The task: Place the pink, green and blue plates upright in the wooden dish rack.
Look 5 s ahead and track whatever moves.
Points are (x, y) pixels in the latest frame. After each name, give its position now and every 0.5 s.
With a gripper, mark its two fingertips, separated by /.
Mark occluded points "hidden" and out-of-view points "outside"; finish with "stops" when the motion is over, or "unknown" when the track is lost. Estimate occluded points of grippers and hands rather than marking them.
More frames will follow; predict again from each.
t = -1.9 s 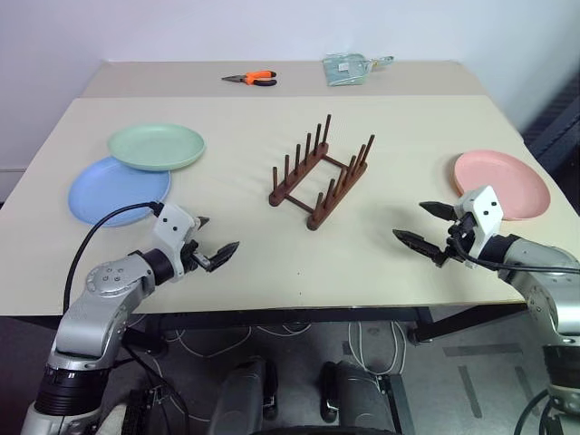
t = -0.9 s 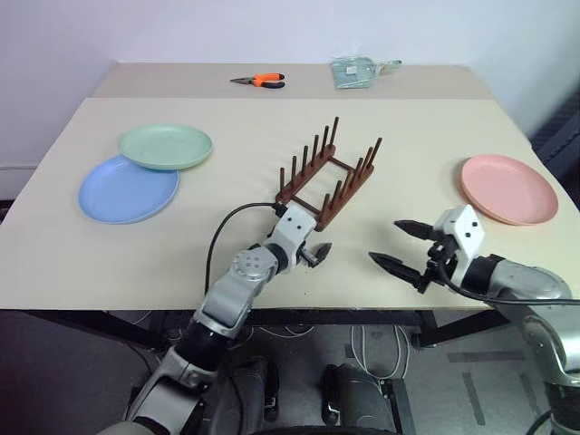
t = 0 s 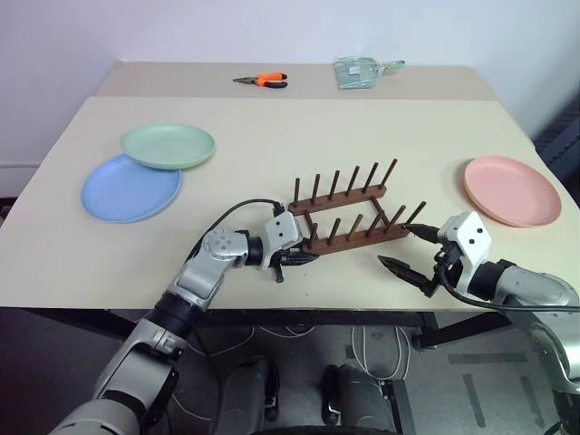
wooden dish rack: (352, 213) (346, 206) (341, 190) (337, 179) stops
pink plate: (499, 185) (499, 185) (499, 185) (499, 185) (489, 173) (481, 151) (411, 63) (398, 109) (394, 138) (394, 142) (394, 142)
green plate: (156, 148) (156, 148) (156, 148) (156, 148) (156, 148) (156, 148) (156, 148) (156, 148) (156, 148) (156, 148) (191, 130)
left gripper: (320, 256)/(308, 241) (288, 250)/(280, 236) (309, 231)/(299, 223) (308, 225)/(301, 220) (305, 231)/(300, 224) (297, 235)/(292, 228) (281, 227)/(276, 220) (281, 229)/(276, 222) (242, 167)/(209, 162) (149, 154)/(129, 147) (160, 143)/(153, 138)
right gripper: (377, 256)/(402, 226) (401, 264)/(414, 248) (381, 232)/(390, 224) (427, 206)/(443, 195) (469, 189)/(480, 178) (462, 170)/(469, 163) (421, 57)/(429, 54) (405, 97)/(411, 94) (431, 67)/(460, 57) (334, 162)/(358, 115) (297, 201)/(313, 147)

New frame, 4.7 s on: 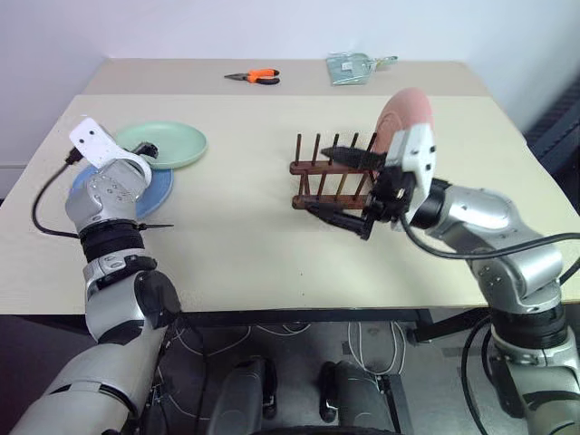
green plate: (156, 148) (214, 119) (265, 98) (290, 97) (342, 60) (356, 108) (346, 137) stops
blue plate: (118, 190) (118, 190) (118, 190) (118, 190) (118, 190) (118, 190) (118, 190) (118, 190) (177, 127) (233, 76) (264, 76)
left gripper: (129, 158)/(120, 153) (181, 133)/(175, 127) (227, 113)/(223, 108) (237, 123)/(227, 118) (200, 156)/(168, 150) (262, 215)/(238, 198) (226, 210)/(194, 193) (71, 201)/(38, 207) (130, 144)/(113, 142) (185, 97)/(180, 89) (198, 73)/(179, 75)
right gripper: (304, 206)/(320, 150) (293, 197)/(308, 145) (286, 185)/(298, 143) (301, 151)/(300, 144) (335, 98)/(343, 96) (346, 120)/(360, 117) (333, 119)/(374, 99) (333, 87)/(380, 22) (297, 145)/(324, 86) (270, 185)/(279, 136) (275, 153)/(272, 137)

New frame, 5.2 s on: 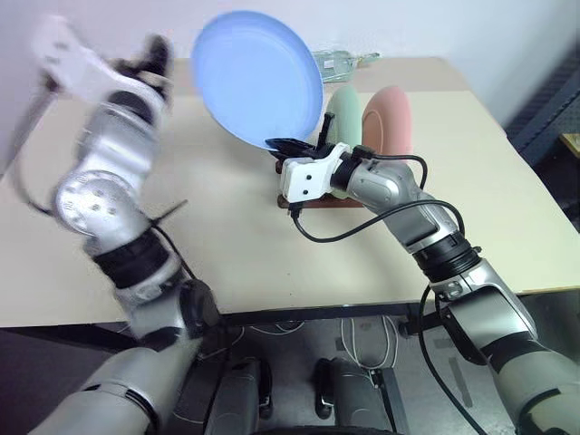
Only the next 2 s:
blue plate: (257, 81) (272, 45) (295, 103) (299, 121) (303, 139)
left gripper: (161, 36)/(118, 56) (183, 185)/(152, 183) (244, 217)/(217, 202) (243, 223)/(217, 207) (241, 230)/(217, 213)
right gripper: (267, 148)/(265, 140) (264, 68)/(295, 64) (286, 108)/(308, 106) (351, 153)/(375, 141) (417, 198)/(442, 177)

